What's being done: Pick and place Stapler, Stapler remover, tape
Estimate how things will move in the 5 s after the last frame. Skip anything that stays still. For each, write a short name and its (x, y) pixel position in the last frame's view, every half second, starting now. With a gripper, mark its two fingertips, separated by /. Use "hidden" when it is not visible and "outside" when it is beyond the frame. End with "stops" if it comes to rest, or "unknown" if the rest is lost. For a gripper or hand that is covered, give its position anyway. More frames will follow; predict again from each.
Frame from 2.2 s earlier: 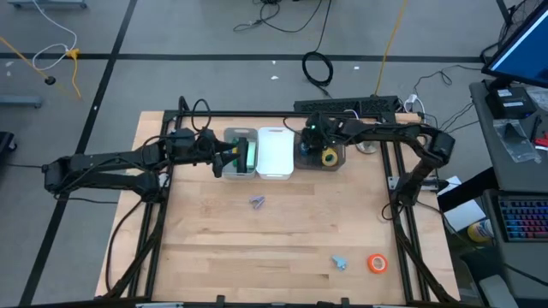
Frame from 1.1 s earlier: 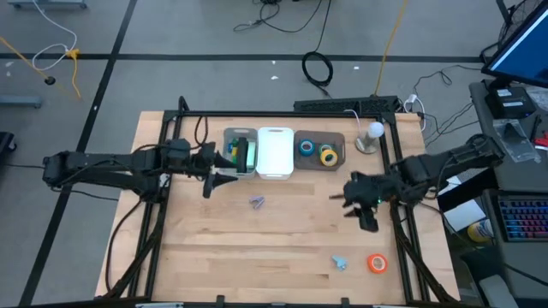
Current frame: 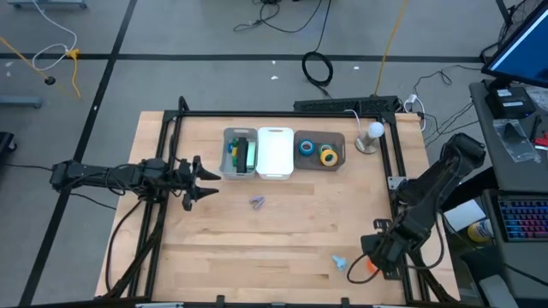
orange tape roll: (378, 264) (378, 264) (378, 264) (371, 267) (351, 257) (320, 203) (310, 159) (308, 147) (309, 150) (311, 153) (312, 155)
robot's right gripper: (382, 262)/(380, 254) (379, 262)/(379, 254) (378, 257)/(379, 253) (373, 265)/(373, 264) (347, 261)/(347, 260) (315, 200)/(315, 199) (312, 155)/(313, 153) (311, 143)/(312, 142) (311, 147)/(312, 146) (313, 150)/(315, 149) (312, 152)/(315, 148)

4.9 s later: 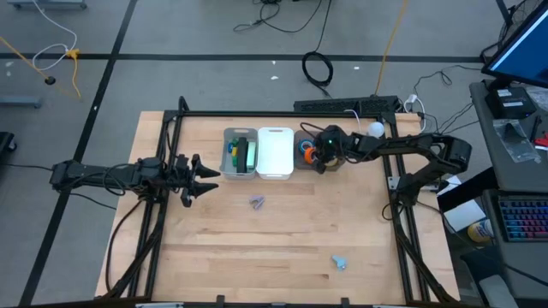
robot's right gripper: (312, 152)/(315, 148) (311, 149)/(315, 143) (313, 164)/(314, 157) (329, 215)/(326, 208) (351, 264)/(347, 256) (350, 259)/(346, 251) (350, 259)/(344, 250) (346, 262)/(340, 255) (345, 263)/(339, 255) (344, 264)/(338, 256) (340, 266)/(337, 261)

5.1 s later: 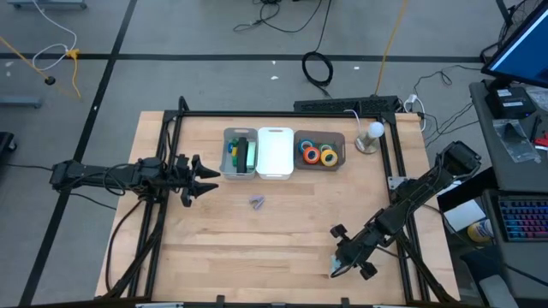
light blue staple remover: (336, 264) (332, 262) (330, 259) (327, 258) (323, 248) (319, 239) (304, 209) (286, 173) (273, 145) (275, 146) (277, 147)
robot's right gripper: (340, 265)/(337, 261) (337, 262)/(335, 259) (334, 259)/(333, 256) (333, 257)/(331, 254) (329, 251)/(329, 251) (323, 241)/(323, 241) (304, 186)/(304, 186) (293, 152)/(293, 151) (276, 138)/(276, 138) (275, 137)/(275, 137) (279, 143)/(279, 143)

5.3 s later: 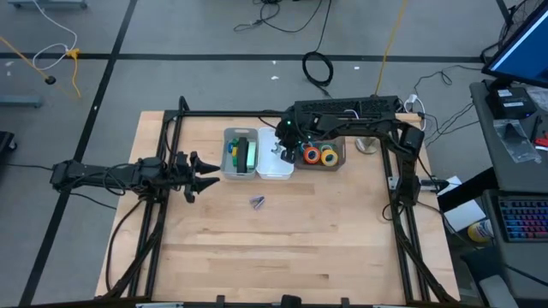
robot's left gripper: (220, 169)/(219, 179) (220, 169)/(219, 179) (220, 169)/(219, 179) (220, 168)/(219, 179) (219, 165)/(218, 175) (224, 165)/(223, 176) (242, 179)/(244, 191) (248, 199)/(252, 209) (249, 200)/(254, 209) (254, 197)/(259, 207) (257, 197)/(261, 206)
robot's right gripper: (280, 143)/(280, 143) (280, 145)/(281, 144) (273, 137)/(274, 134) (285, 123)/(286, 122) (320, 133)/(320, 133) (340, 143)/(340, 143) (345, 149)/(345, 149) (346, 153)/(346, 153) (346, 157)/(346, 157) stops

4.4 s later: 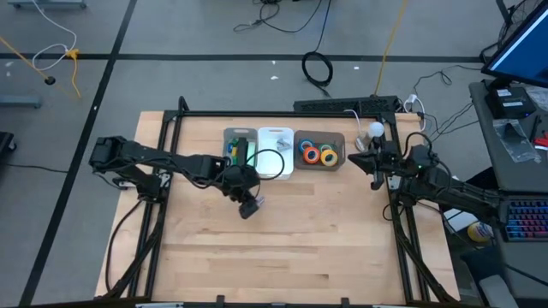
purple staple remover: (258, 202) (258, 202) (258, 202) (258, 202) (257, 202) (256, 202) (256, 202) (255, 203) (260, 189) (266, 171) (271, 157)
robot's left gripper: (253, 197)/(258, 207) (257, 197)/(261, 206) (257, 197)/(261, 206) (253, 193)/(258, 202) (250, 192)/(256, 202) (249, 189)/(255, 198) (248, 193)/(254, 202) (252, 197)/(254, 200) (253, 200)/(253, 200) (267, 181)/(267, 181) (274, 146)/(274, 146)
robot's right gripper: (348, 156)/(348, 156) (347, 157)/(347, 157) (340, 165)/(341, 165) stops

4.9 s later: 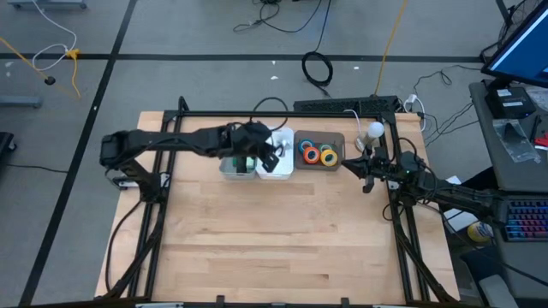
robot's left gripper: (276, 148)/(276, 148) (271, 151)/(271, 151) (271, 158)/(271, 158) (272, 157)/(273, 158) (274, 150)/(278, 154) (250, 141)/(253, 146) (236, 167)/(236, 174) (226, 187)/(226, 194) (213, 181)/(212, 188) (205, 172)/(204, 178) (210, 178)/(209, 184)

